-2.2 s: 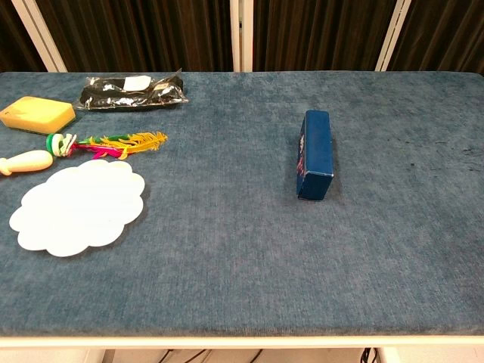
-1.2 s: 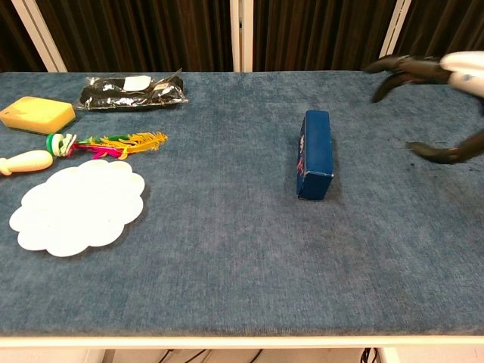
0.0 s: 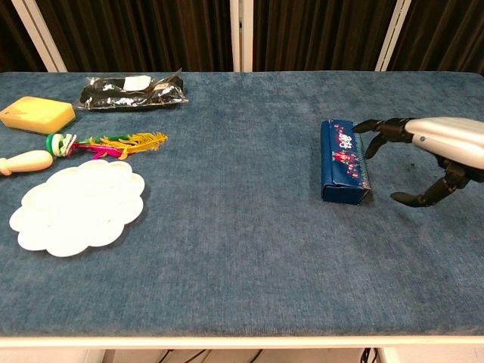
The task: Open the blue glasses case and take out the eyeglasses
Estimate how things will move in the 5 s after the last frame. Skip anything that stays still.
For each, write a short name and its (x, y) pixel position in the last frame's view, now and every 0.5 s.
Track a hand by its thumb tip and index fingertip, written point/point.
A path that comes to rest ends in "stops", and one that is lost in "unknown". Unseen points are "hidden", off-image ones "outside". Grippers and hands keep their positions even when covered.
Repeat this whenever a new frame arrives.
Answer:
blue glasses case: (344, 162) (344, 162) (325, 159) (304, 163) (302, 172) (302, 172) (302, 171) (307, 170) (311, 166) (309, 164) (308, 163)
five-fingered robot hand: (392, 196)/(367, 157) (395, 185)/(374, 142) (343, 153)/(323, 135) (309, 150)/(283, 135) (311, 168)/(286, 142) (316, 173)/(294, 146) (315, 169)/(296, 149) (317, 156)/(301, 147) (318, 137)/(301, 123) (325, 149)/(296, 103) (333, 190)/(288, 117)

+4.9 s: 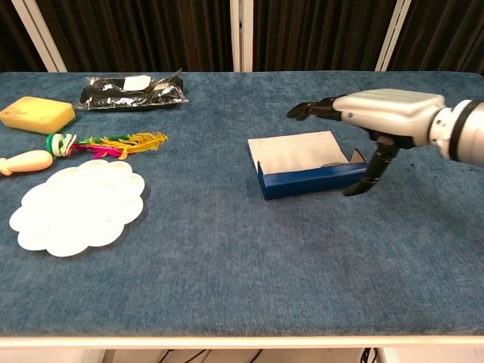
blue glasses case: (309, 164) (305, 157) (312, 141) (316, 138) (316, 138) (315, 144) (308, 154) (296, 154) stops
wire-rimmed eyeglasses: (315, 175) hidden hidden hidden hidden (306, 150) (294, 148) (284, 145) stops
five-fingered robot hand: (344, 194)/(298, 119) (287, 176)/(249, 108) (290, 145)/(269, 88) (350, 135)/(326, 79) (358, 149)/(334, 92) (335, 158)/(304, 101) (274, 163)/(238, 99) (261, 149)/(233, 90) (293, 139)/(263, 107) (282, 135)/(264, 122) (278, 133)/(266, 126)

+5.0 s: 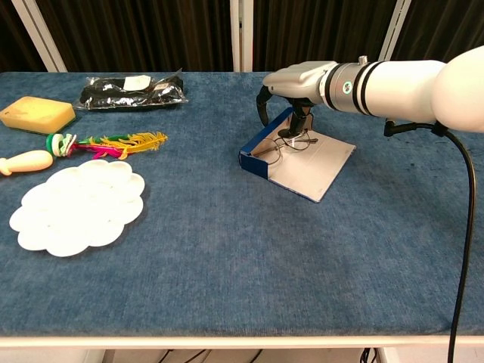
blue glasses case: (296, 154) (298, 156) (295, 145) (299, 143) stops
wire-rimmed eyeglasses: (284, 145) (285, 147) (285, 134) (312, 151) (319, 156) (319, 156) (319, 156) (320, 156) (316, 149) (285, 167) (249, 198)
five-fingered robot hand: (278, 133)/(266, 126) (277, 132)/(268, 127) (281, 115)/(274, 108) (289, 113)/(282, 104) (294, 122)/(281, 107) (313, 137)/(289, 109) (327, 155)/(314, 143) (320, 152)/(315, 149) (316, 146)/(313, 144) (287, 164)/(283, 162) (275, 188)/(250, 161)

